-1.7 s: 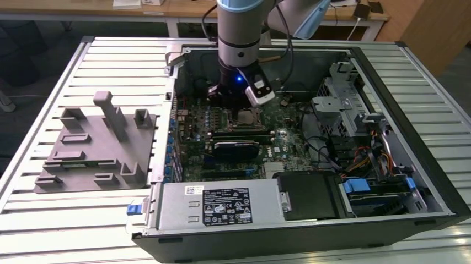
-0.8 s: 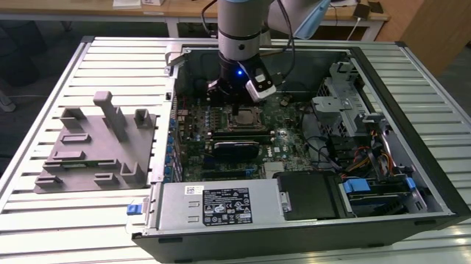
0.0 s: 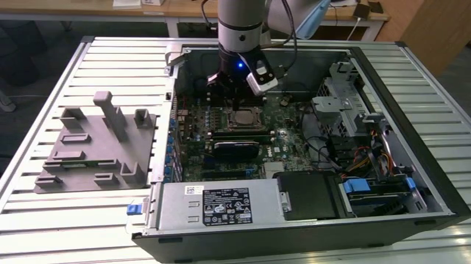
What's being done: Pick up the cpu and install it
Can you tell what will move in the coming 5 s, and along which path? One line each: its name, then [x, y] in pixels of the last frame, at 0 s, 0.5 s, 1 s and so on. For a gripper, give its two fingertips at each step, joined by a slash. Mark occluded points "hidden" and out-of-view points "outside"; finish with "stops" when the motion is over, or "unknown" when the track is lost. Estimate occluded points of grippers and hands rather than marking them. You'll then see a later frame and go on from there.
gripper: [236, 112]/[235, 112] [236, 111]/[236, 111] [239, 111]/[239, 111] [245, 111]/[245, 111] [246, 111]/[246, 111] [247, 108]/[246, 108] [247, 106]/[247, 106] [247, 106]/[247, 106] [247, 106]/[247, 106] [245, 106]/[245, 106] [238, 106]/[238, 106]

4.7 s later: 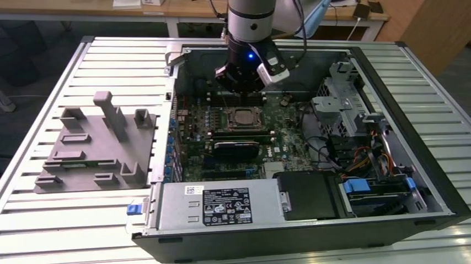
gripper: [242, 106]/[242, 106] [235, 106]/[234, 106] [227, 106]/[227, 106] [223, 106]/[223, 106] [220, 106]/[220, 106] [218, 105]/[218, 105] [216, 102]/[216, 102] [215, 99]/[215, 99] stops

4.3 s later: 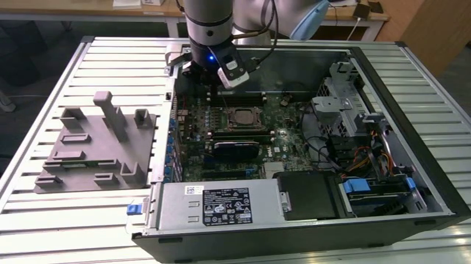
metal CPU socket lever: [224, 100] [226, 100] [227, 99] [229, 98] [230, 98] [237, 100] stops
gripper: [215, 96]/[215, 96] [215, 96]/[215, 96] [218, 96]/[217, 96] [222, 96]/[222, 96] [227, 96]/[227, 96] [229, 96]/[229, 96] [230, 96]/[230, 96] [232, 97]/[232, 97] [235, 98]/[235, 98] [237, 98]/[237, 98] [239, 100]/[239, 100]

